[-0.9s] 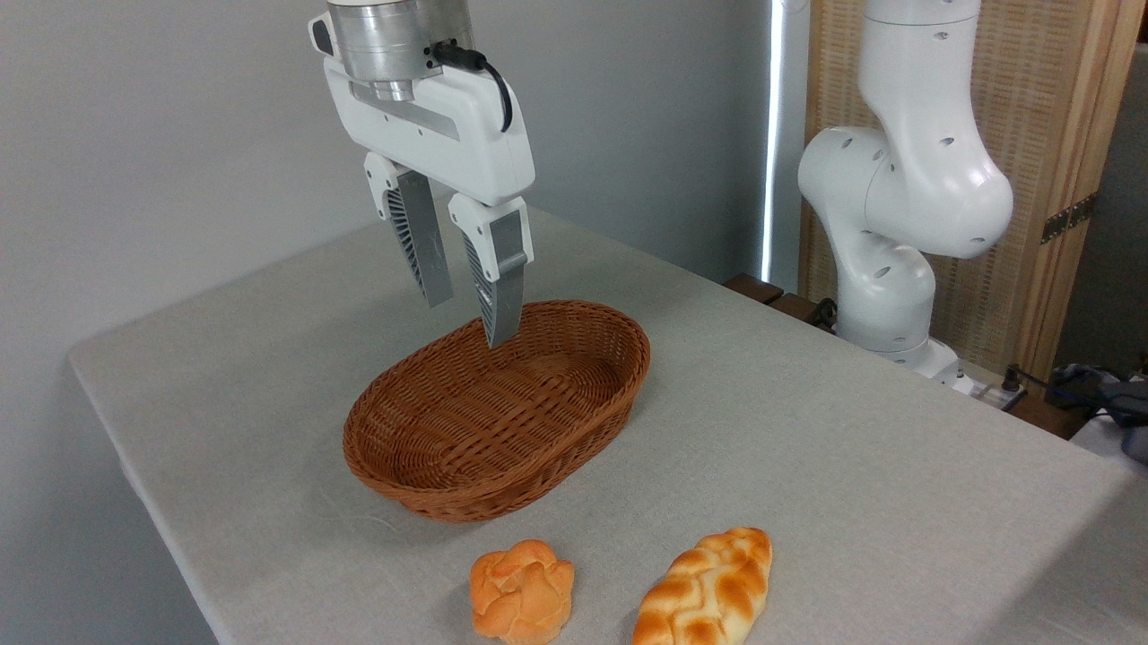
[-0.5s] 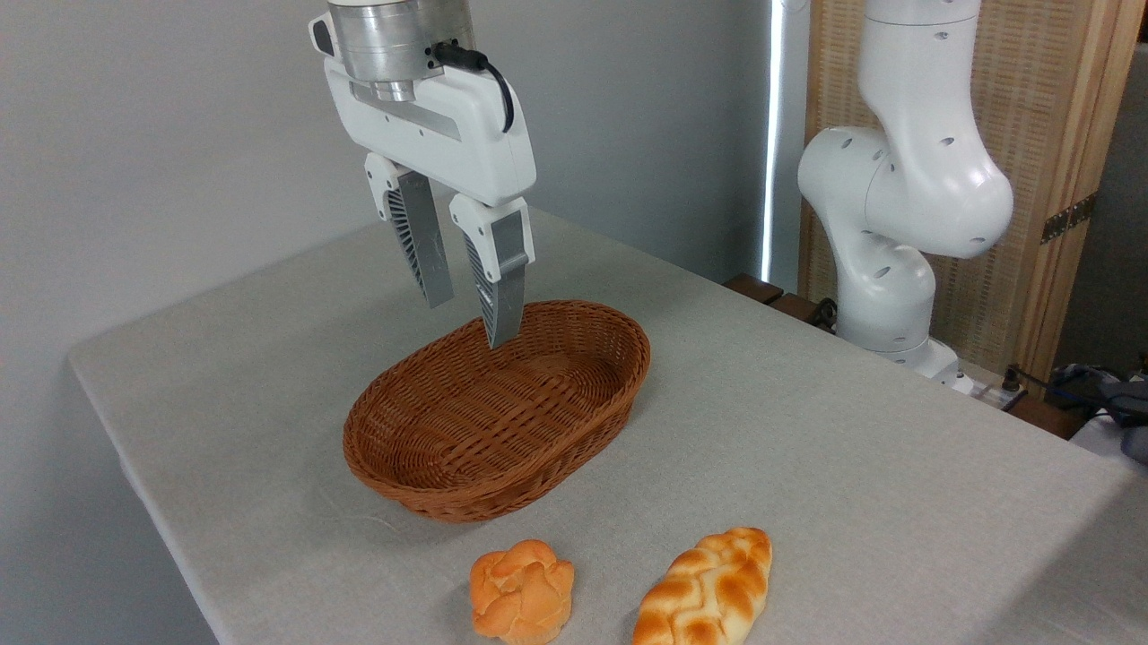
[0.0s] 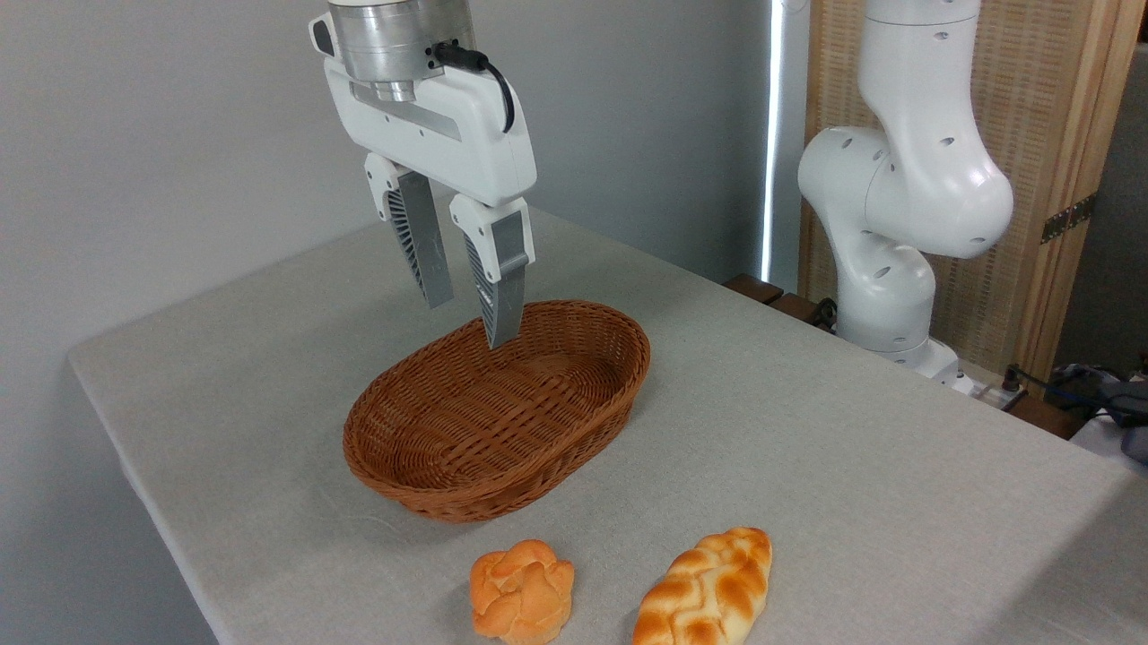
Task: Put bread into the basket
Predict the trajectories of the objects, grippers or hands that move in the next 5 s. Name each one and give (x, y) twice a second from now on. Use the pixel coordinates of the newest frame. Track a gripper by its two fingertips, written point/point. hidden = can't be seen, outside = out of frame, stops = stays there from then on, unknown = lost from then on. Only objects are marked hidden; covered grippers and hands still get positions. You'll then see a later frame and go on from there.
round orange knotted bun: (522, 591) (522, 591) (522, 591) (522, 591) (520, 592) (519, 593) (512, 597) (510, 598) (514, 603) (508, 606) (468, 516)
robot gripper: (439, 301)/(495, 346) (436, 340)/(495, 387) (464, 396)/(534, 445) (473, 460)/(540, 516) (491, 503)/(551, 563) (508, 547)/(561, 609) (500, 568)/(549, 632) (498, 577)/(539, 637) (501, 583)/(526, 626) (497, 588)/(517, 622) (457, 487)/(486, 520)

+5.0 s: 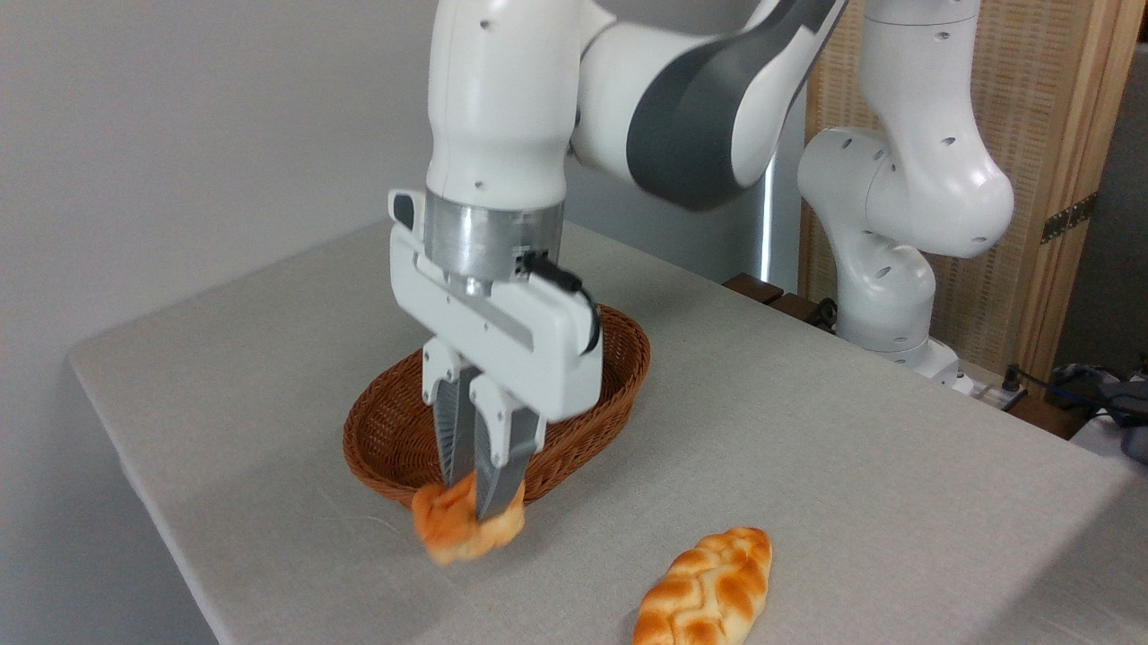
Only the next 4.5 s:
round orange knotted bun: (468, 516) (438, 371) (438, 364) (440, 367) (492, 403) (516, 419) stops
robot gripper: (457, 487)/(486, 520) (425, 351)/(454, 373) (425, 345)/(454, 369) (427, 349)/(457, 374) (421, 350)/(468, 387) (410, 343)/(468, 389) (398, 330)/(457, 376) (404, 318)/(465, 364) (423, 312)/(488, 355) (438, 306)/(506, 348)

